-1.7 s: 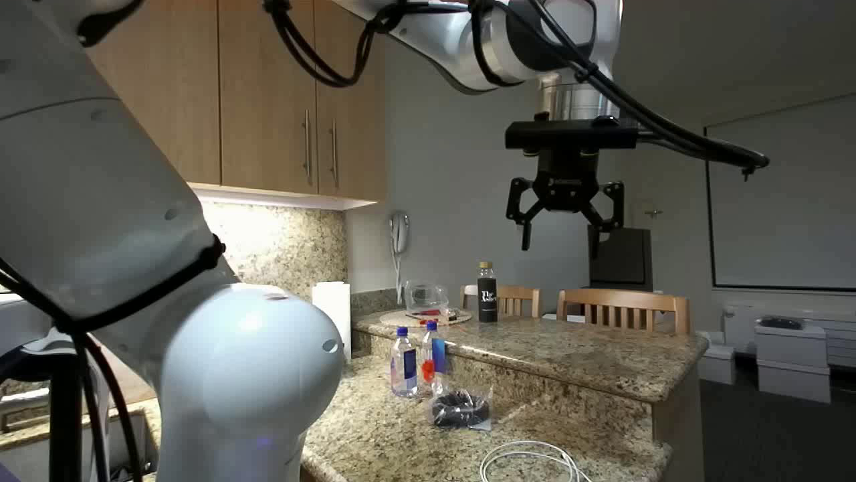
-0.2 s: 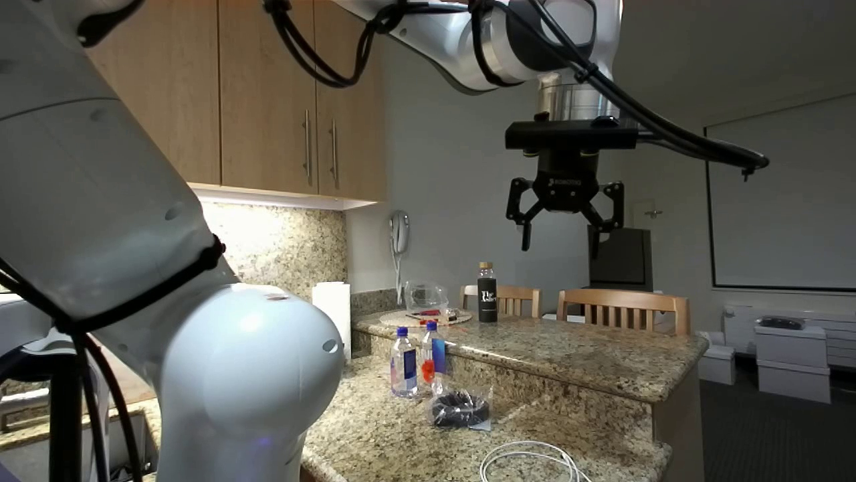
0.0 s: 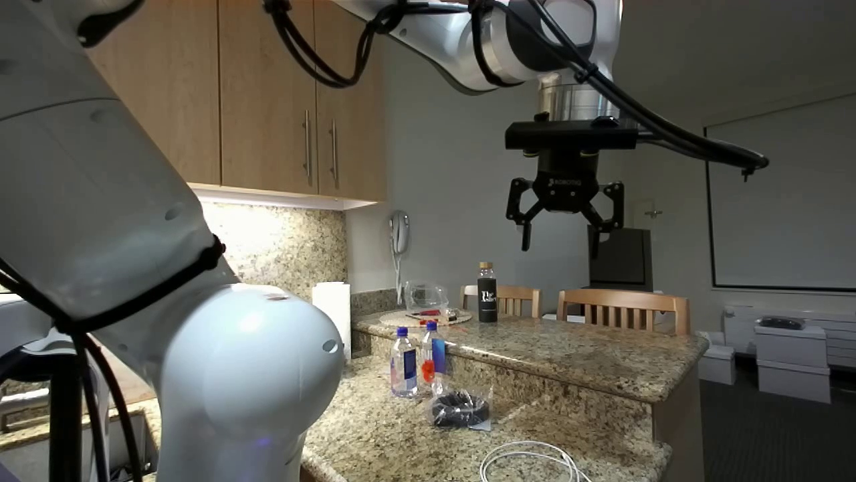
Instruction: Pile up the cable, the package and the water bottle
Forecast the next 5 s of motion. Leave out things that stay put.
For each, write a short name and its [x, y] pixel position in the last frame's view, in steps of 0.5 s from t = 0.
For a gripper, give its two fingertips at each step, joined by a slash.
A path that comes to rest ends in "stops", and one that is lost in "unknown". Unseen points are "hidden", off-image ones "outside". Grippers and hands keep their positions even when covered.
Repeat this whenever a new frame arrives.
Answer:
gripper: [593, 258]/[530, 251] [593, 258]/[530, 251] [573, 260]/[515, 252] [537, 276]/[485, 271] [503, 311]/[455, 306] [505, 309]/[456, 303] [487, 304]/[442, 305] [475, 330]/[435, 336] [477, 374]/[438, 377] [476, 382]/[440, 378] [479, 382]/[445, 379]

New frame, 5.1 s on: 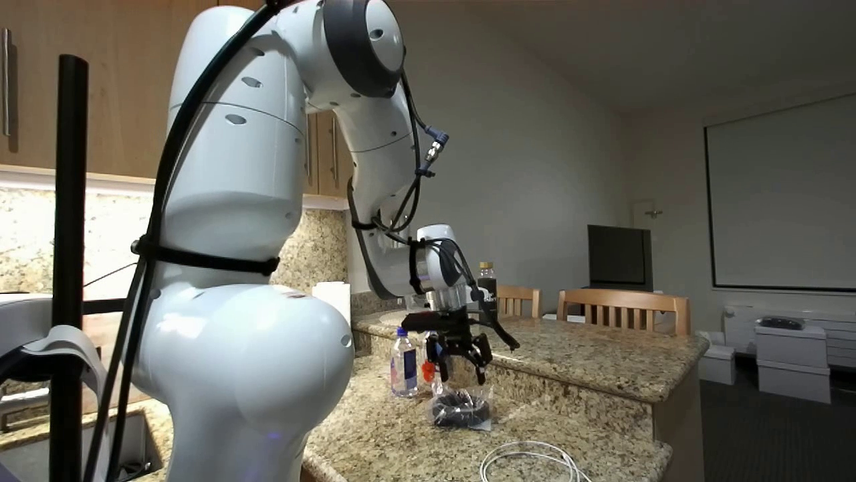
clear plastic package with black contents: [461, 408] [461, 409] [461, 410] [458, 408] [452, 406] [452, 401] [455, 400] [480, 415] [505, 430] [519, 442] [521, 453]
gripper: [481, 383]/[447, 381] [481, 408]/[450, 402] [494, 429]/[465, 420] [483, 430]/[468, 424] [472, 426]/[469, 424] [470, 418]/[467, 416] [478, 406]/[474, 405] [493, 428]/[489, 427] [530, 442]/[526, 440] [540, 453]/[537, 451] [541, 456]/[522, 447]

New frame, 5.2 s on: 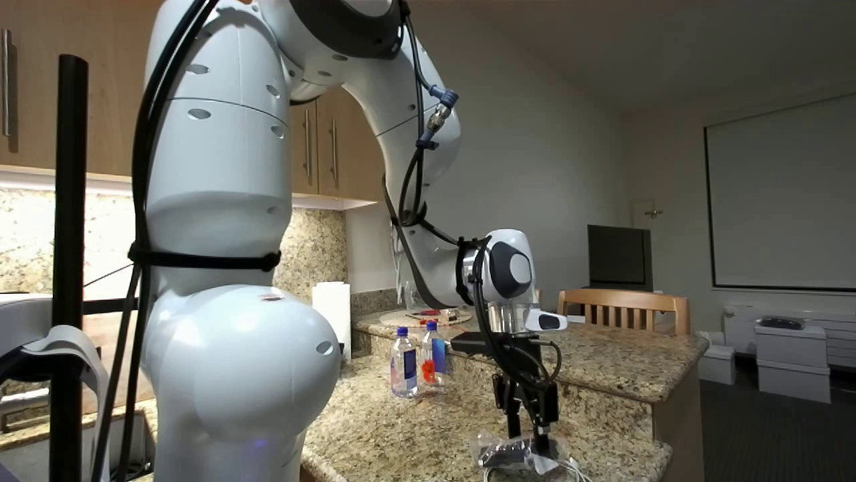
gripper: [542, 450]/[517, 439] [542, 422]/[510, 413] [491, 378]/[462, 374] [461, 340]/[431, 335] [451, 324]/[422, 321] [433, 309]/[404, 307] [422, 310]/[394, 309] [407, 316]/[378, 316] [407, 321]/[378, 321] [416, 326]/[387, 326] [418, 333]/[393, 333]

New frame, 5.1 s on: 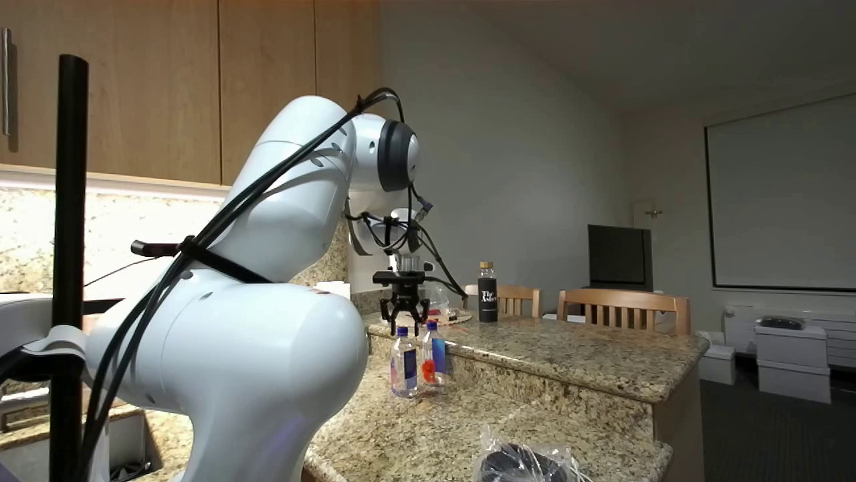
clear water bottle with blue cap: [404, 364] [403, 364] [403, 362] [408, 353] [419, 344] [436, 345] [452, 350] [474, 358] [502, 367] [515, 382] [515, 400]
gripper: [417, 335]/[395, 334] [410, 337]/[399, 336] [409, 336]/[398, 335] [412, 324]/[401, 324] [426, 313]/[414, 313] [441, 312]/[428, 312] [467, 318]/[452, 317] [468, 322]/[454, 321] [506, 326]/[490, 324] [534, 337]/[515, 334] [528, 358]/[509, 354]

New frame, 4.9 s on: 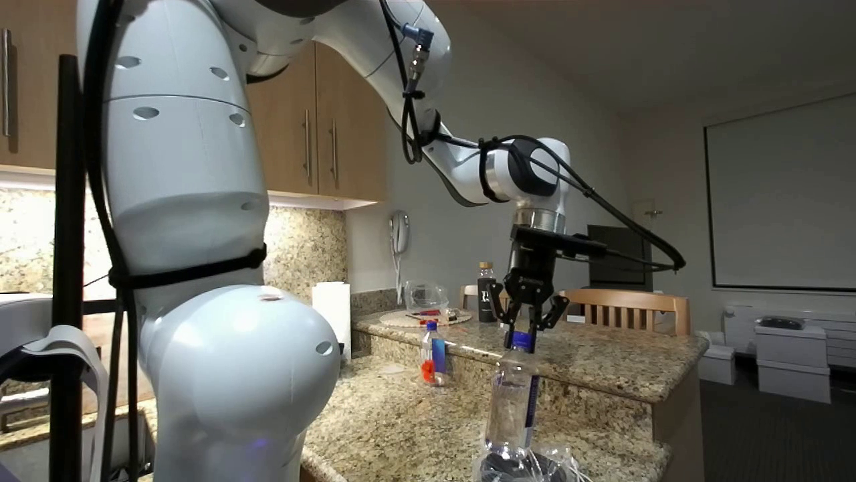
clear water bottle with blue cap: [514, 398] [520, 406] [526, 414] [531, 414] [533, 418] [521, 416] [504, 413] [509, 413] [521, 420] [528, 428] [533, 431]
gripper: [529, 353]/[510, 349] [535, 371]/[516, 367] [541, 367]/[522, 365] [543, 366]/[523, 364] [547, 368]/[528, 367] [545, 373]/[525, 372] [494, 362]/[479, 363] [501, 365]/[485, 368] [522, 370]/[506, 372] [531, 380]/[513, 380] [539, 383]/[520, 383]

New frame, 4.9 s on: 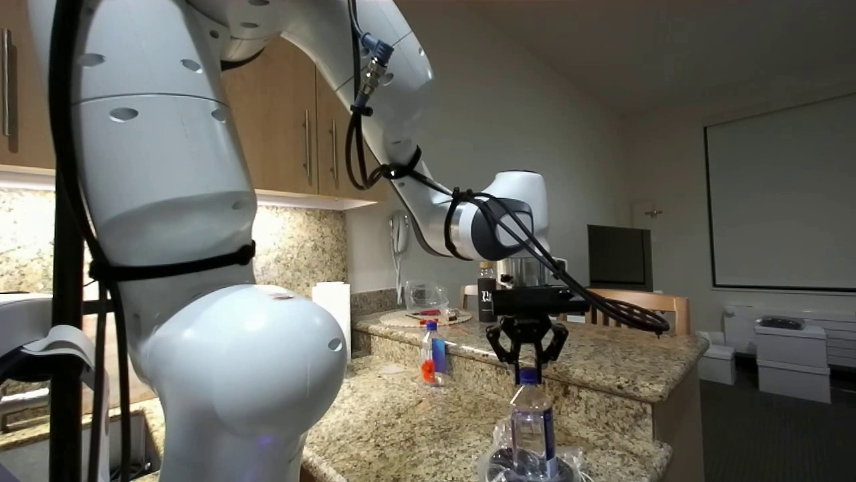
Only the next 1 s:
gripper: [537, 382]/[519, 383] [550, 373]/[514, 374] [553, 353]/[502, 355]

